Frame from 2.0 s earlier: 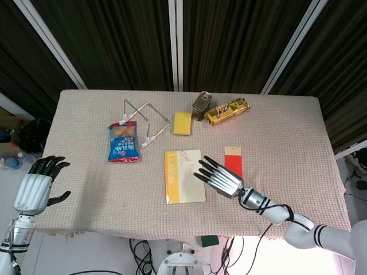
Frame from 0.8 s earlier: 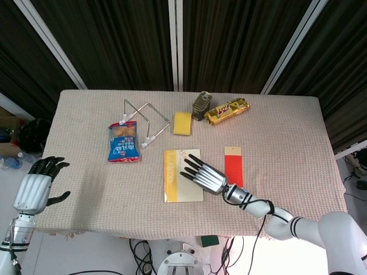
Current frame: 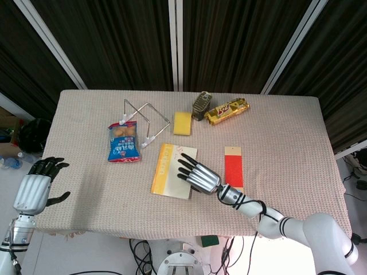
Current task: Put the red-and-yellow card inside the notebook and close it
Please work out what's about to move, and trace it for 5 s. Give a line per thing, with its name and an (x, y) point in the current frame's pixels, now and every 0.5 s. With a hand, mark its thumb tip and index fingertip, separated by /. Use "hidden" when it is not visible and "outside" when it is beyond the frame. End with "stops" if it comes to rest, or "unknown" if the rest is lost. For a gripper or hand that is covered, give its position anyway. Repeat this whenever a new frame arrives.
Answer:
yellow-and-cream notebook: (174, 171) (171, 170) (189, 174) (190, 174) (183, 173) (178, 172) (175, 173) stops
right robot hand: (191, 187)/(178, 175) (183, 187)/(174, 178) (205, 185)/(196, 180) (186, 183)/(177, 178) (162, 180)/(141, 174) (162, 176)/(138, 164) (200, 173)/(180, 159) (227, 175)/(213, 166) (233, 177)/(222, 170) (230, 177)/(219, 171) (229, 176)/(220, 170)

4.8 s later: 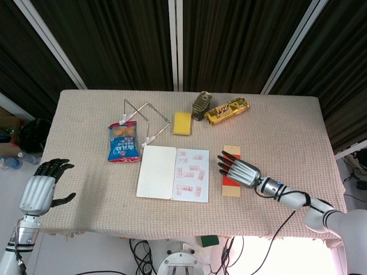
red-and-yellow card: (232, 171) (232, 171) (211, 175) (194, 179) (192, 180) (186, 175) (181, 174) stops
right robot hand: (229, 176)/(219, 171) (229, 176)/(221, 170) (206, 178)/(195, 173) (187, 181)/(174, 175) (184, 180)/(170, 172) (176, 176)/(159, 166) (174, 175)/(155, 164) (180, 175)/(163, 164) (187, 186)/(165, 170) (180, 198)/(156, 178) (159, 203)/(138, 183)

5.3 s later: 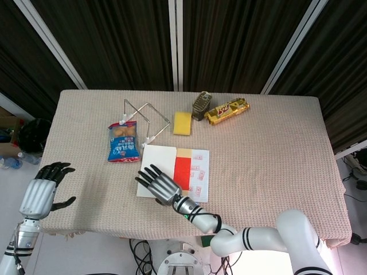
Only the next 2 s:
yellow-and-cream notebook: (173, 174) (174, 172) (178, 171) (188, 173) (189, 174)
right robot hand: (154, 198)/(135, 178) (152, 194)/(134, 175) (155, 191)/(137, 173) (170, 192)/(151, 174) (194, 192)/(177, 174)

